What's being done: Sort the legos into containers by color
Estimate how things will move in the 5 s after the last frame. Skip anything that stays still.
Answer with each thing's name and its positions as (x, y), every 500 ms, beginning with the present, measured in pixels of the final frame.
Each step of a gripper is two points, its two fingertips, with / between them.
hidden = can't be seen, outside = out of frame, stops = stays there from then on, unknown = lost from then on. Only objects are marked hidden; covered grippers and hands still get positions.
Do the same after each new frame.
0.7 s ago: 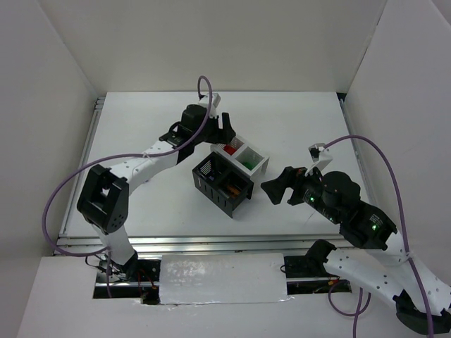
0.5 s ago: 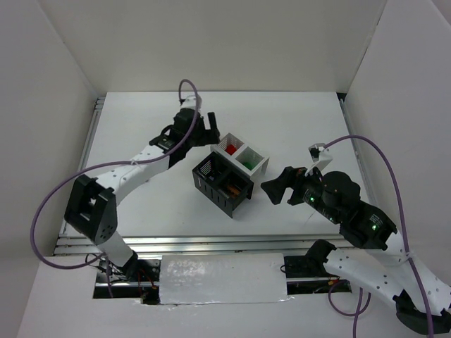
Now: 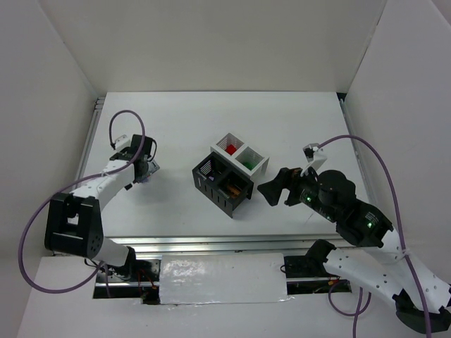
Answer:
red lego brick: hidden hidden hidden (171, 153) (199, 171) (218, 181) (231, 176) (255, 163) (260, 164) (247, 158) (235, 146)
light purple lego brick: (146, 179) (146, 179) hidden hidden (206, 183) (212, 185) (217, 185) hidden hidden (213, 175) (213, 175)
robot's left gripper: (130, 184)/(149, 170) (132, 188)/(151, 177) (138, 180)/(147, 176) (155, 169)/(164, 165) (199, 175)/(207, 182) (217, 183)/(223, 193) (217, 181)/(223, 190) (208, 166)/(217, 172) (206, 158)/(221, 166) (183, 150)/(208, 154) (136, 182)/(164, 178)
robot's right gripper: (257, 184)/(279, 180) (255, 186)/(276, 182) (254, 186)/(275, 182) (251, 186)/(272, 182) (227, 170)/(246, 170) (214, 181)/(229, 180) (226, 175)/(233, 175) (254, 160)/(262, 160) (259, 164)/(266, 164) (242, 156)/(249, 156) (230, 144)/(238, 145)

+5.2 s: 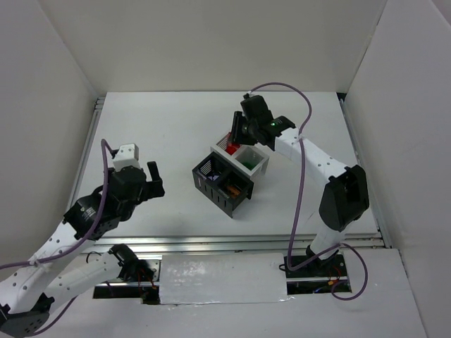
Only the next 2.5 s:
robot's left gripper: (134, 183)/(161, 179) (126, 185)/(154, 179) (126, 185)/(154, 179) (126, 185)/(154, 179) (97, 179)/(122, 163) (79, 185)/(107, 170)
robot's right gripper: (230, 139)/(238, 140) (230, 139)/(238, 140) (230, 137)/(238, 138) (223, 137)/(245, 139) (303, 141)/(328, 147) (330, 179)/(356, 185)

